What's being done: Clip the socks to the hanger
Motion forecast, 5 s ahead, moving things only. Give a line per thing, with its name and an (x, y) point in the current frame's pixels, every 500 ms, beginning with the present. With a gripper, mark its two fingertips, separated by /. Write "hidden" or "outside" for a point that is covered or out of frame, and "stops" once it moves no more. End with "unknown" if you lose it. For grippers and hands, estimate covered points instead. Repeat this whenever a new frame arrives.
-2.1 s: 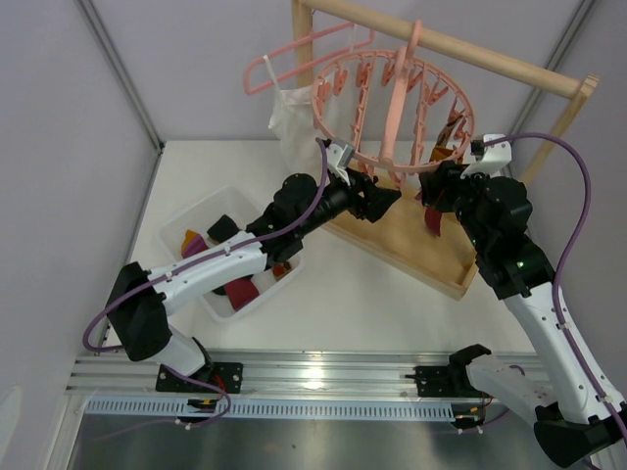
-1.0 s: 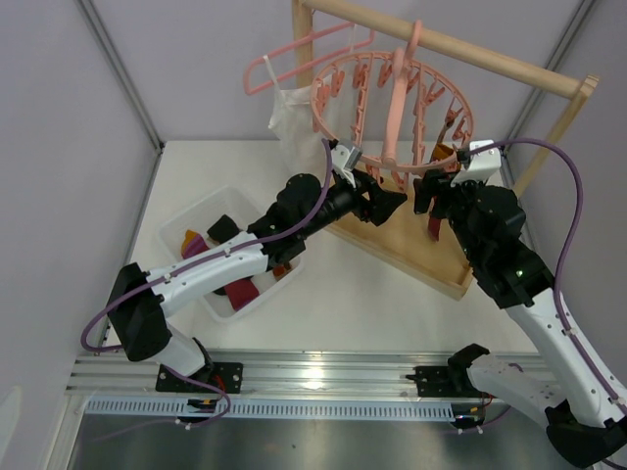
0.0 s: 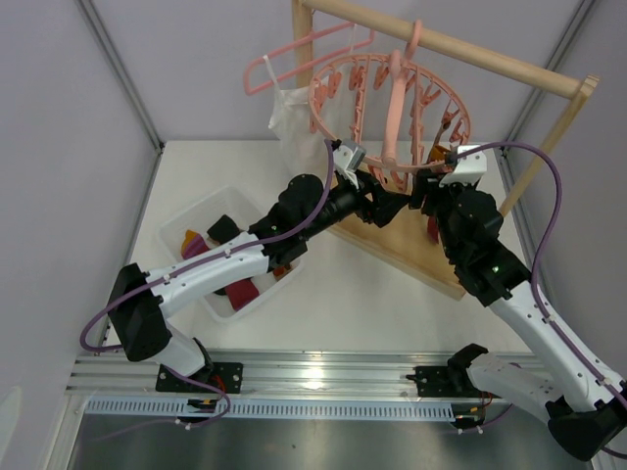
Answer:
robot's left gripper: (388, 181)/(410, 197) (387, 179)/(409, 195) (390, 182)/(413, 199) (387, 179)/(410, 195) (382, 198)/(407, 213) (390, 192)/(416, 202) (368, 208)/(396, 216) (235, 227)/(266, 218) (220, 237)/(244, 225) (227, 241)/(239, 235) (230, 233)/(230, 233)
robot's right gripper: (416, 176)/(446, 174) (417, 171)/(446, 171) (427, 170)/(439, 170) (427, 171)/(437, 172) (424, 173)/(434, 174) stops

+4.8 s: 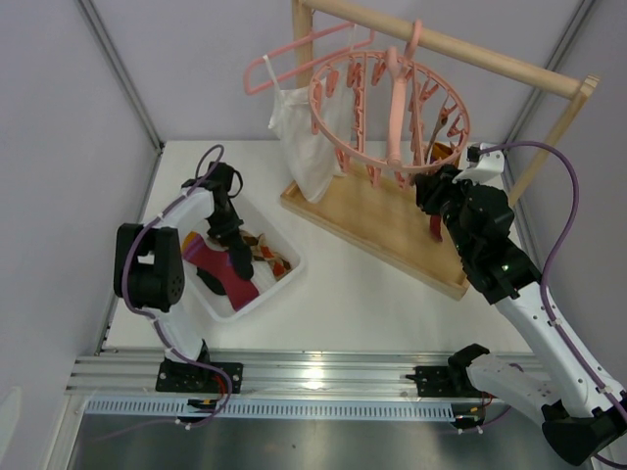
black sock: (236, 248) (243, 254) (247, 256) (246, 256) (246, 255) (244, 252) (251, 239) (327, 250) (373, 236) (380, 233) (387, 229)
robot's left gripper: (232, 238)/(232, 238) (245, 257)/(252, 255) (225, 245)/(244, 234) (231, 249)/(245, 236) (236, 253)/(246, 243) (236, 244)/(236, 244) (251, 209)/(251, 209) (330, 224)/(330, 224) (380, 229)/(380, 229) (402, 216)/(402, 216) (403, 212)/(403, 212)
robot's right gripper: (420, 175)/(429, 176) (421, 176)/(430, 177) (419, 176)/(429, 177) (419, 175)/(429, 176) (420, 176)/(429, 177) (421, 176)/(430, 177) (419, 176)/(428, 177) (413, 178)/(422, 178) (407, 179)/(415, 180) stops

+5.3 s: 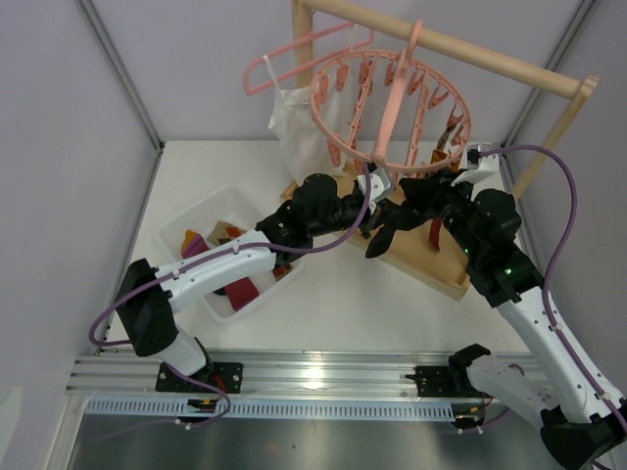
black sock: (392, 226) (393, 228) (393, 229) (393, 229) (393, 228) (394, 230) (396, 231) (396, 228) (405, 217) (417, 203) (414, 220)
robot's left gripper: (403, 210)/(403, 210) (400, 215)/(400, 215) (401, 210)/(401, 210) (402, 209)/(402, 209) (403, 208)/(403, 208) (406, 207)/(406, 207) (404, 204)/(404, 204) (404, 202)/(404, 202) (400, 191)/(410, 205) (363, 193)/(389, 220) (240, 212)/(275, 221)
robot's right gripper: (404, 179)/(412, 179) (404, 180)/(412, 180) (404, 180)/(412, 180) (402, 180)/(410, 180) (400, 181)/(407, 181) (399, 180)/(407, 181) (400, 180)/(407, 180) (400, 179)/(407, 180) (402, 185)/(430, 188) (471, 201)/(514, 207) (487, 241)/(532, 247)

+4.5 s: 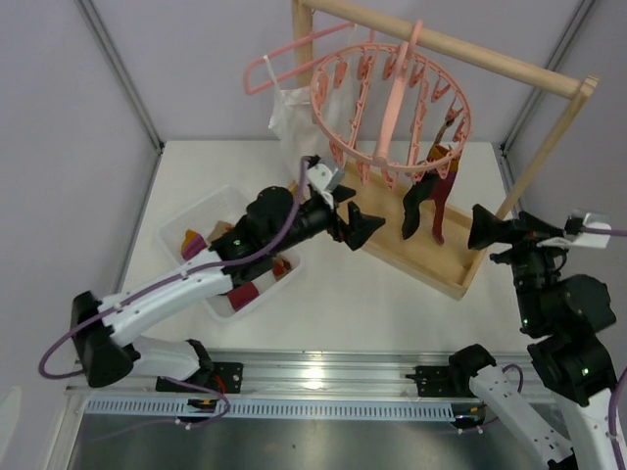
black sock: (415, 204) (414, 221) (408, 207) (411, 205) (414, 205) (415, 209) stops
robot's left gripper: (356, 192)/(383, 218) (234, 215)/(269, 222) (208, 228)/(244, 230) (195, 230)/(231, 230) (200, 229)/(236, 231) (203, 229)/(239, 231) stops
robot's right gripper: (476, 203)/(520, 210) (487, 242)/(532, 249) (476, 251)/(518, 257) stops

